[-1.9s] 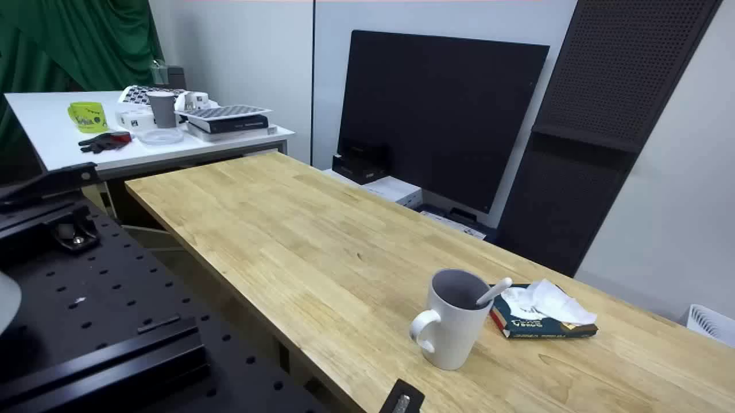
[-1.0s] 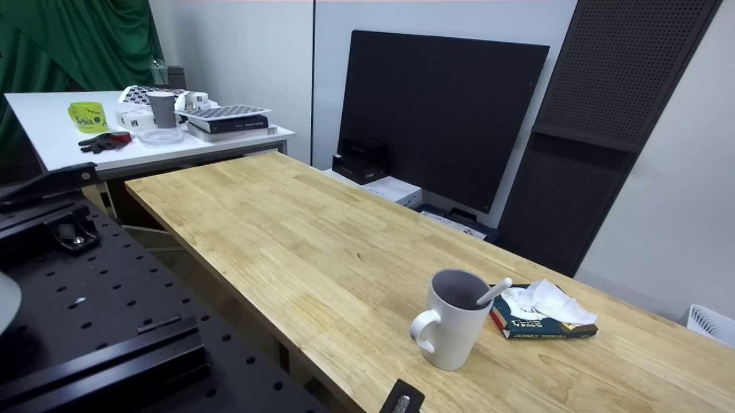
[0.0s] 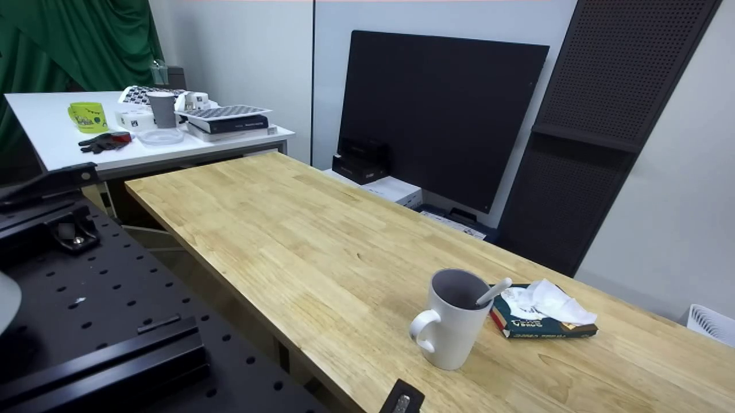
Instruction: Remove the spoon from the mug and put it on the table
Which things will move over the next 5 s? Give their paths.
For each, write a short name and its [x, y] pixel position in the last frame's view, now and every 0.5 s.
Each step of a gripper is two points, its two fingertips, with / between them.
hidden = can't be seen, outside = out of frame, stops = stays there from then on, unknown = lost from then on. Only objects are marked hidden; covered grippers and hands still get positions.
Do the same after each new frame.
black two-finger gripper: outside outside outside [513, 31]/[650, 54] [513, 32]/[648, 55] [534, 76]/[658, 100] [547, 116]/[654, 147] [540, 149]/[632, 186] [521, 178]/[607, 220] [505, 197]/[585, 244] [496, 218]/[569, 271]

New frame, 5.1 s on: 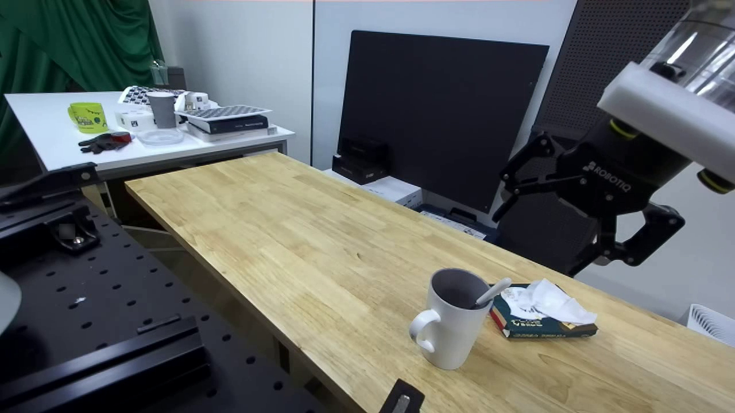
metal spoon with white handle: [471, 312] [471, 312] [471, 312] [471, 312] [471, 312] [471, 312] [471, 312] [471, 312] [473, 311] [467, 307] [471, 296]
black two-finger gripper: [495, 220]/[567, 274] [492, 232]/[567, 287] [492, 235]/[567, 291] [493, 236]/[569, 288] [486, 241]/[558, 288] [481, 256]/[544, 300] [477, 271]/[529, 311] [491, 288]/[511, 304] [495, 287]/[506, 296] [490, 277]/[500, 287] [491, 263]/[503, 272]

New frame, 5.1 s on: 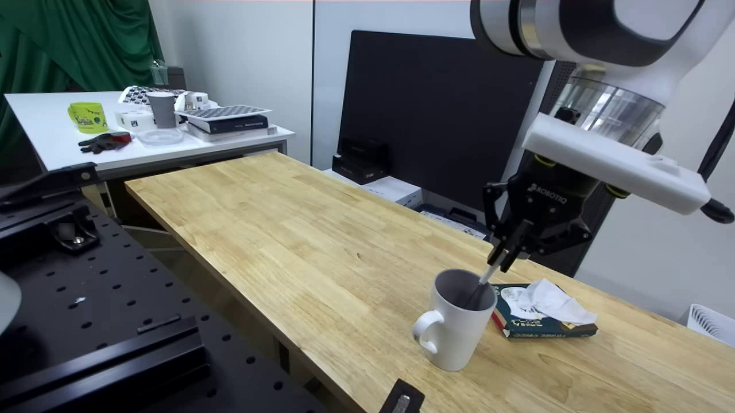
metal spoon with white handle: [472, 295] [473, 280] [472, 257] [475, 225] [477, 200] [455, 204] [419, 223] [400, 246] [386, 268] [380, 289] [375, 310]
black two-finger gripper: [491, 262]/[503, 270] [491, 245]/[502, 252] [486, 218]/[497, 224] [488, 178]/[500, 183] [487, 151]/[499, 156] [461, 166]/[473, 169] [426, 193]/[436, 197] [408, 217]/[419, 222] [396, 233]/[416, 240] [394, 238]/[433, 250] [391, 242]/[450, 259]

